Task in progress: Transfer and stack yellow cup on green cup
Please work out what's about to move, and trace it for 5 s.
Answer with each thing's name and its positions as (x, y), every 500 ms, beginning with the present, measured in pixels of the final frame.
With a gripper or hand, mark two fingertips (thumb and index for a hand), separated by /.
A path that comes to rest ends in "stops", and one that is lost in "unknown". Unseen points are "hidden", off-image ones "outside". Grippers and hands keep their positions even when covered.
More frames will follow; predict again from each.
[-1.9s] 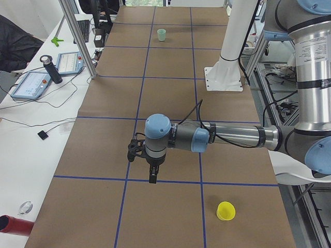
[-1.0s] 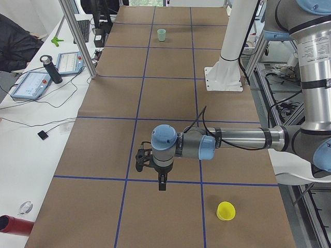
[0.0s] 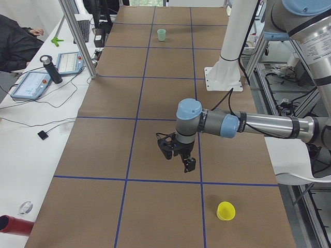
robot's left gripper: (185, 172)/(176, 157) (191, 169)/(178, 160) (211, 180)/(193, 177) (223, 189)/(203, 190) (218, 190)/(200, 193) (224, 190)/(207, 196) (226, 194)/(210, 201) (227, 201)/(211, 209) (228, 204)/(213, 212) (232, 208)/(217, 216) (234, 209)/(219, 218)

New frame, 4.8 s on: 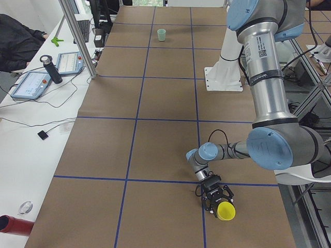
yellow cup: (226, 211) (227, 209) (228, 207) (230, 205) (218, 187) (194, 165) (162, 140) (134, 116) (130, 97) (136, 83) (145, 74)
person's hand: (46, 37)/(48, 38) (43, 35)/(46, 37) (41, 34)/(44, 36) (39, 33)/(43, 35) (40, 33)/(43, 35) (40, 33)/(44, 35) (42, 34)/(45, 36) (42, 35)/(46, 36) outside outside outside
robot's left gripper: (233, 209)/(218, 218) (235, 211)/(220, 219) (235, 212)/(223, 219) (239, 203)/(226, 210) (228, 186)/(215, 192) (189, 166)/(176, 168) (157, 140)/(147, 138) (136, 123)/(131, 117) (128, 104)/(128, 97) (133, 87)/(135, 79) (142, 79)/(147, 72)
robot's right gripper: (167, 5)/(167, 3) (166, 5)/(167, 3) (166, 5)/(167, 3) (165, 5)/(165, 2) (165, 5)/(165, 2) (164, 4)/(165, 2) (164, 4)/(165, 2) (164, 4)/(165, 2) (162, 3)/(162, 2) (154, 5)/(155, 3) (148, 20)/(147, 18)

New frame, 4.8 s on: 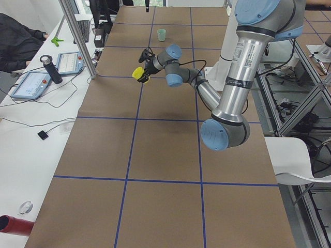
yellow cup: (141, 75) (150, 72) (159, 70) (168, 67) (169, 66) (170, 65) (172, 64) (171, 63) stops
robot's left gripper: (138, 82)/(141, 74) (149, 76)/(155, 70) (160, 72)/(167, 66) (166, 71)/(172, 65) (167, 69)/(174, 64) (167, 66)/(174, 61) (169, 67)/(177, 64) (168, 65)/(176, 62) (168, 64)/(176, 61) stops
robot's right gripper: (148, 12)/(149, 10) (150, 28)/(148, 26) (153, 37)/(151, 36) (159, 47)/(157, 46) (167, 52)/(164, 51) (167, 53)/(165, 53) (167, 54)/(165, 53) (168, 55)/(166, 54) (168, 55)/(167, 55) stops

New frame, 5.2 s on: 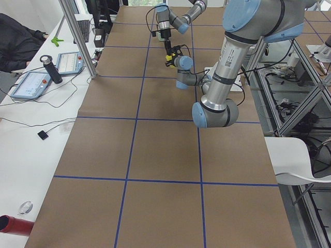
yellow cup: (171, 61) (171, 61) (171, 61) (171, 61) (171, 60) (171, 60) (171, 60) (166, 56) (160, 52) (155, 47) (152, 37)
robot's left gripper: (168, 62)/(176, 59) (168, 63)/(175, 59) (168, 62)/(175, 59) (168, 62)/(176, 59) (168, 62)/(176, 59) (168, 62)/(176, 59) (167, 60)/(177, 57) (167, 60)/(177, 57) (167, 59)/(177, 56) (165, 59)/(176, 56) (155, 65)/(165, 62)
robot's right gripper: (170, 57)/(168, 56) (170, 57)/(169, 57) (170, 58)/(170, 57) (171, 58)/(170, 58) (170, 58)/(170, 58) (170, 58)/(170, 58) (170, 57)/(170, 57) (171, 56)/(170, 56) (165, 53)/(165, 53) (152, 44)/(152, 44) (144, 31)/(144, 31)

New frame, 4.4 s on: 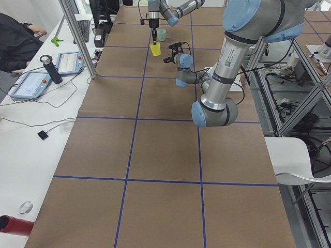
yellow cup: (156, 49) (152, 40) (149, 30) (149, 24) (155, 24) (158, 24) (159, 25) (160, 26) (161, 27) (161, 29) (161, 31)
person's hand: (42, 34)/(47, 34) (39, 32)/(44, 33) (37, 31)/(42, 31) (38, 31)/(43, 32) (45, 36)/(48, 37) (45, 36)/(48, 37) (40, 32)/(44, 33) (37, 30)/(42, 31) (34, 29)/(39, 30) (37, 31)/(41, 31) (40, 33)/(45, 34)
robot's left gripper: (166, 59)/(177, 56) (158, 63)/(169, 60) (143, 70)/(153, 67) (135, 74)/(145, 71) (135, 85)/(145, 80) (134, 94)/(143, 87) (134, 95)/(142, 88) (134, 96)/(142, 88) (134, 96)/(142, 88) (133, 96)/(142, 88) (128, 99)/(137, 91)
robot's right gripper: (156, 47)/(156, 47) (145, 34)/(145, 33) (143, 23)/(143, 23) (149, 20)/(149, 20) (155, 22)/(155, 22) (157, 22)/(157, 22) (158, 23)/(158, 23) (159, 24)/(159, 24) (160, 25)/(160, 25) (161, 26)/(160, 24) (160, 24)/(159, 20)

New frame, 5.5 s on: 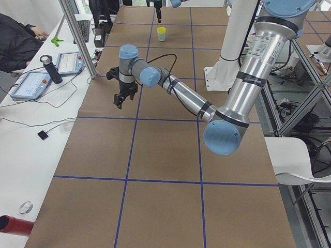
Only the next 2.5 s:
person's hand: (44, 35)/(48, 36) outside outside (57, 43)/(64, 40) (55, 39)/(61, 39) (53, 34)/(56, 37)
robot's left gripper: (115, 117)/(127, 109) (115, 147)/(128, 136) (125, 172)/(135, 158) (135, 182)/(144, 165) (137, 184)/(146, 167) (141, 184)/(150, 167)
robot's right gripper: (159, 23)/(158, 18) (159, 18)/(158, 13) (160, 11)/(160, 7) (163, 8)/(164, 5) (166, 7)/(166, 4) (166, 8)/(167, 4)

